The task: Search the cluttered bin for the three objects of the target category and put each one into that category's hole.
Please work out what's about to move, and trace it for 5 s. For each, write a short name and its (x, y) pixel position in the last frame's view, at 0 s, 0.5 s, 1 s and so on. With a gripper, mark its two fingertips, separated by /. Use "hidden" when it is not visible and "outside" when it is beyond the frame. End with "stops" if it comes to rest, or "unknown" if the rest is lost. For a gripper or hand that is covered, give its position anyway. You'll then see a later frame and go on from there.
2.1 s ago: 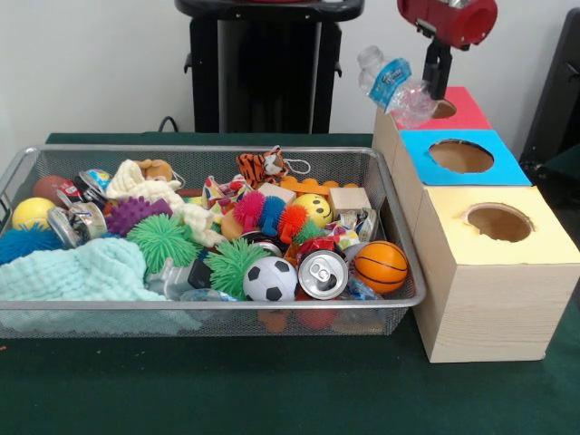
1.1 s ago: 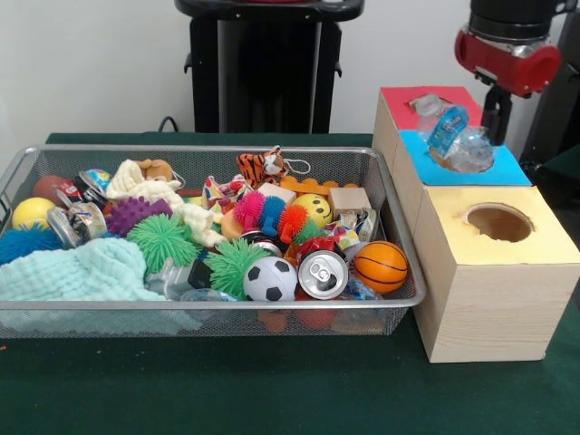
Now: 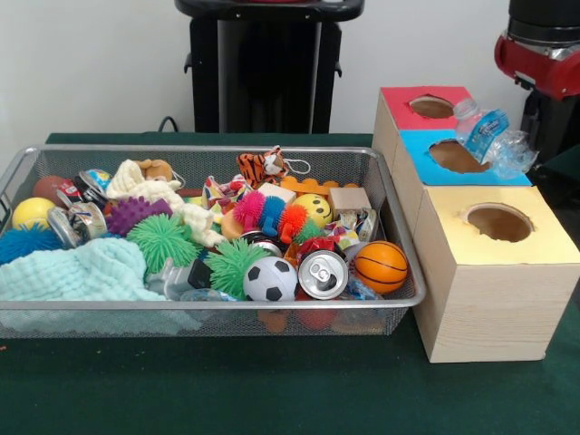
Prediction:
crushed plastic bottle with blue label: (493, 140) (474, 138) (458, 135) (457, 129) (453, 138) (448, 146) (448, 145) (450, 150) (453, 158) hidden hidden
gripper: (523, 145)/(523, 145) (503, 144)/(503, 144) (487, 141)/(487, 141) (487, 133)/(487, 133) (493, 134)/(493, 134) (475, 160)/(475, 160) (470, 169)/(470, 169) (472, 176)/(472, 176) (469, 188)/(469, 188) (468, 199)/(459, 191) (462, 201)/(445, 187)

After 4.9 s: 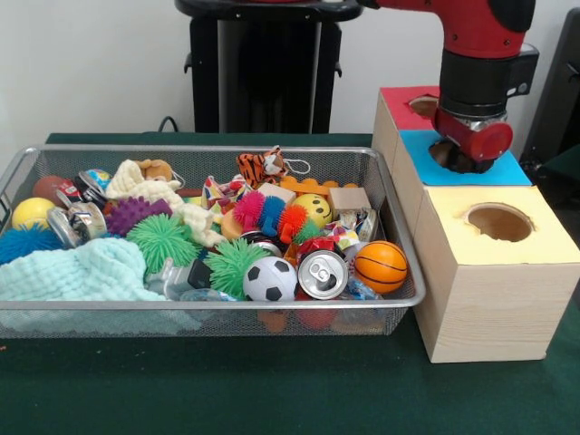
gripper: (464, 202)/(446, 188) (459, 191)/(441, 176) (476, 150)/(456, 136) (473, 121)/(454, 107) (438, 92)/(419, 78) (356, 69)/(342, 57) (322, 76)/(309, 62) (307, 96)/(293, 83) (295, 115)/(279, 103) (306, 108)/(288, 96) (328, 108)/(307, 95)

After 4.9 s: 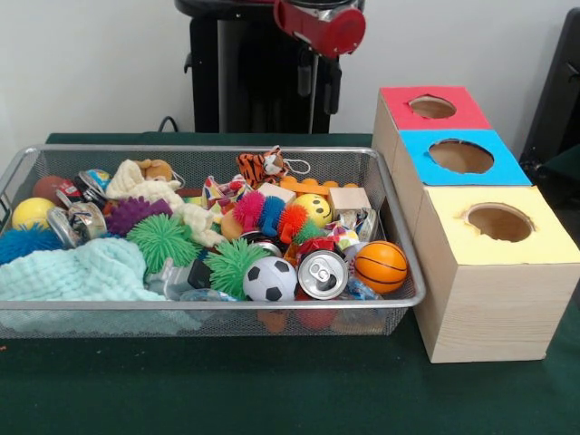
gripper: (322, 107)/(301, 94) (356, 133)/(331, 120) (360, 163)/(333, 149) (351, 190)/(323, 175) (338, 221)/(310, 206) (314, 248)/(288, 232) (331, 251)/(305, 236) (386, 253)/(356, 240) (403, 262)/(372, 250) (397, 265)/(367, 252) (362, 270)/(334, 256)

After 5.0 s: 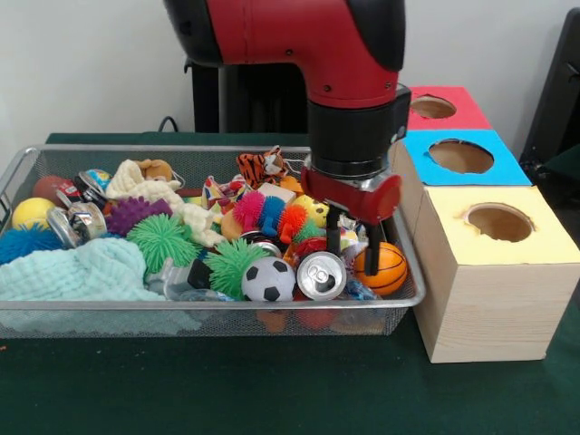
crushed black and red soda can: (320, 269) (318, 270) (318, 270) (318, 270) (322, 270) (326, 271) (327, 271) (326, 273) (327, 275) stops
toy soccer ball: (269, 282) (269, 282) (269, 282) (269, 282) (270, 282) (272, 283) (265, 283) (256, 283) stops
gripper: (361, 270)/(333, 256) (317, 254)/(291, 239) (317, 255)/(290, 240) (330, 260)/(304, 246) (335, 269)/(308, 254) (351, 273)/(323, 258) (360, 276)/(330, 262) (369, 283)/(340, 269) (376, 294)/(347, 280) (356, 288)/(350, 286) (371, 294)/(371, 294)

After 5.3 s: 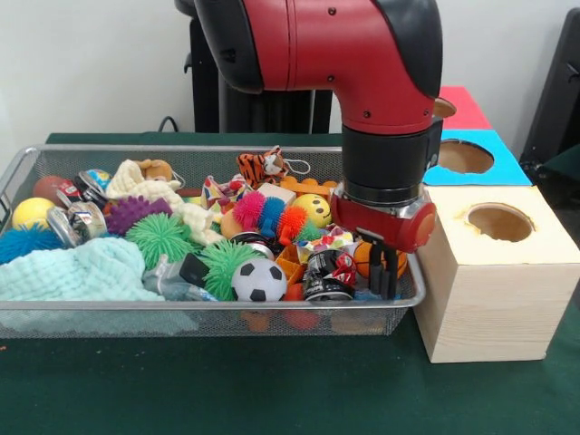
gripper: (374, 293)/(374, 293) (392, 271)/(392, 271) (399, 216)/(399, 216) (388, 205)/(388, 205) (392, 211)/(392, 211) (407, 203)/(407, 203) (404, 206)/(404, 206) (376, 228)/(376, 228) (350, 238)/(350, 238) (352, 246)/(339, 229) (367, 252)/(353, 235)

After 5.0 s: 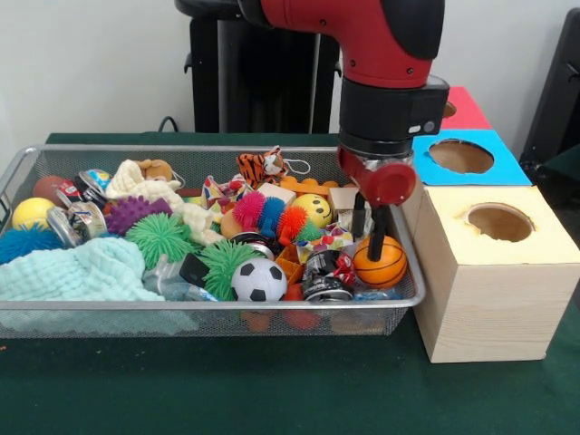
orange toy basketball: (380, 262) (377, 264) (378, 264) (380, 264) (382, 263) (392, 252) (393, 256) (390, 262) (388, 266) (390, 270) (392, 274)
gripper: (367, 252)/(353, 235) (359, 268)/(346, 251) (354, 279)/(341, 262) (357, 288)/(345, 271) (358, 287)/(347, 270) (367, 264)/(354, 248) (373, 266)/(361, 250) (361, 289)/(350, 272) (361, 291)/(350, 275) (365, 307)/(356, 291) (369, 317)/(361, 301)

